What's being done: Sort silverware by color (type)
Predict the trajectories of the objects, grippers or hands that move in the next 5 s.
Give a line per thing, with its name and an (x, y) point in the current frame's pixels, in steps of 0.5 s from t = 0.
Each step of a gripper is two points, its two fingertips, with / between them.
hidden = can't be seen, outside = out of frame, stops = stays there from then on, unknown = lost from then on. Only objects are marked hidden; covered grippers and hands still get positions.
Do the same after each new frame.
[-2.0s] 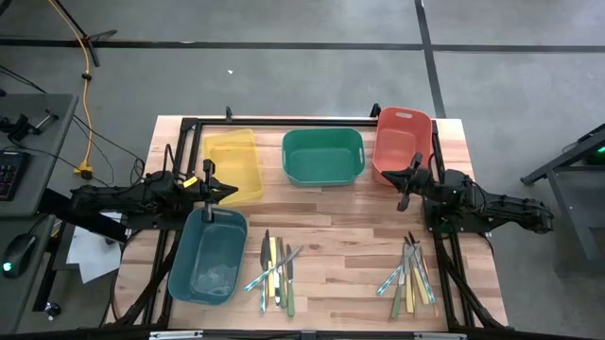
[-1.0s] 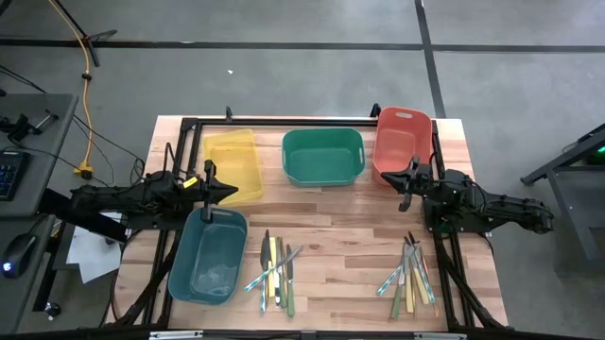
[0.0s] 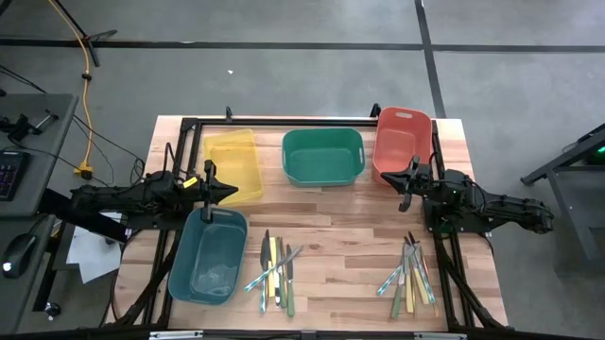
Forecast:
blue patterned knife: (397, 270) (397, 270) (397, 270) (397, 270) (397, 270) (397, 270) (397, 270) (398, 270) (396, 268) hidden (378, 248)
blue patterned knife: (423, 276) (423, 276) (423, 276) (423, 276) (423, 276) (423, 276) (423, 276) (432, 295) (433, 304) stops
green-handled knife: (400, 284) (400, 284) (400, 284) (400, 284) (400, 284) hidden hidden (412, 296) (406, 292) stops
robot's right gripper: (381, 174)/(381, 174) (392, 186)/(392, 186) (374, 190)/(374, 190) (367, 225)/(367, 217) (395, 269)/(393, 257) (395, 287)/(391, 276) (392, 289)/(388, 278) (390, 282)/(389, 280) (386, 274)/(385, 273) (382, 269)/(382, 269) (367, 253)/(366, 252)

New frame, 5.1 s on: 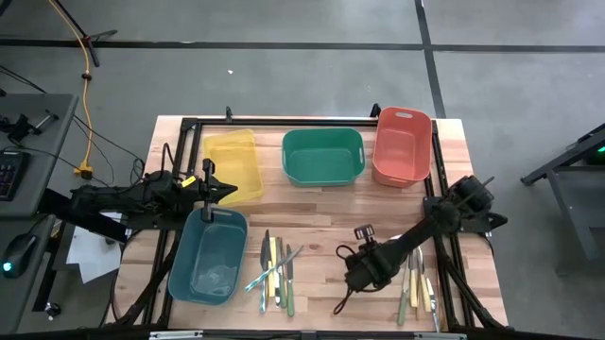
blue patterned knife: (378, 248) (380, 240) (361, 220) (341, 200) (323, 186) (316, 182) (327, 160) (369, 141) (402, 140) (400, 152) (403, 156)
robot's left gripper: (238, 189)/(238, 189) (238, 189)/(238, 189) (238, 189)/(238, 189) (232, 185)/(232, 185) (247, 171)/(247, 171) (292, 188)/(292, 188) stops
robot's right gripper: (366, 252)/(366, 251) (361, 242)/(361, 242) (350, 210)/(350, 209) (329, 194)/(329, 193) (317, 183)/(317, 183) (315, 181)/(315, 180) (315, 178)/(315, 178) (378, 111)/(378, 110) (397, 120)/(398, 120) (393, 139)/(393, 139) (390, 144)/(395, 143)

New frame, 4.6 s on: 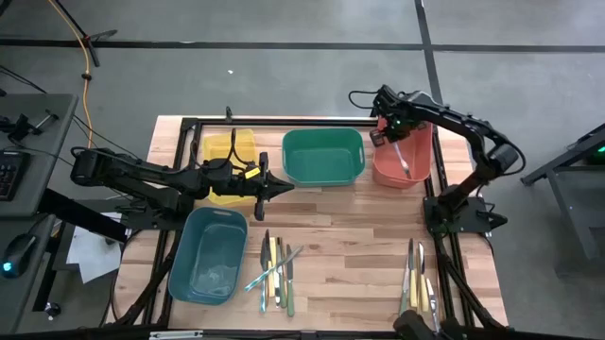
robot's right gripper: (392, 141)/(393, 141) (390, 145)/(395, 143) (388, 131)/(393, 128) (390, 196)/(393, 192) (414, 276)/(419, 272) (418, 309)/(423, 305) (422, 308)/(426, 303) (435, 309)/(435, 309) (438, 301)/(438, 301) stops

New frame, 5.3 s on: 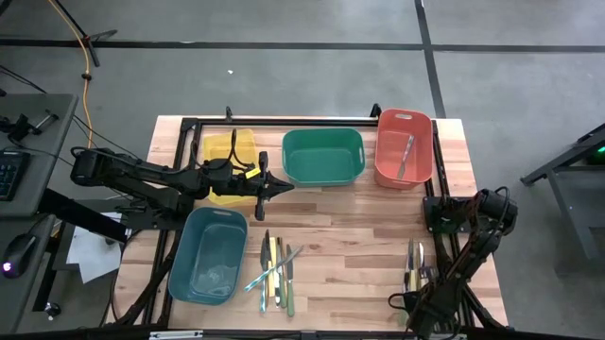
blue patterned knife: (433, 305) hidden (414, 289) (407, 279) (404, 271) (401, 263) (401, 263) hidden hidden (401, 263) (396, 252)
green-handled knife: (405, 291) (405, 291) hidden hidden hidden (388, 288) stops
yellow-handled knife: (412, 273) (412, 273) (407, 269) (399, 268) (393, 268) (388, 268) stops
yellow-handled knife: (423, 277) (423, 276) (413, 267) (401, 255) (390, 245) (380, 234) stops
robot's right gripper: (436, 301)/(436, 301) (426, 282)/(426, 282) (412, 263)/(412, 263) (395, 245)/(395, 245) (382, 228)/(382, 228) (377, 218)/(377, 218) (394, 242)/(394, 242) (404, 268)/(408, 263) (402, 273)/(408, 267) (402, 269)/(409, 264) (407, 266)/(408, 265)

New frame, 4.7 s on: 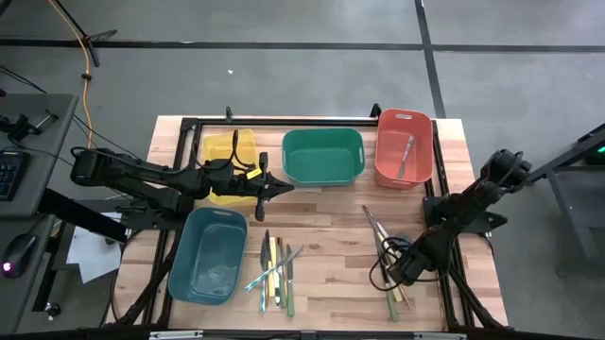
blue patterned knife: (401, 263) (393, 244) (385, 225) (373, 215) (350, 188) (339, 167) (348, 157) (386, 130) (393, 132) hidden hidden
robot's right gripper: (403, 268)/(409, 264) (407, 265)/(408, 265) (415, 250)/(416, 250) (367, 227)/(368, 227) (336, 185)/(337, 184) (331, 178)/(331, 178) (347, 154)/(348, 153) (387, 143)/(387, 143) (393, 152)/(395, 151) (391, 153)/(394, 153) (371, 139)/(374, 138)

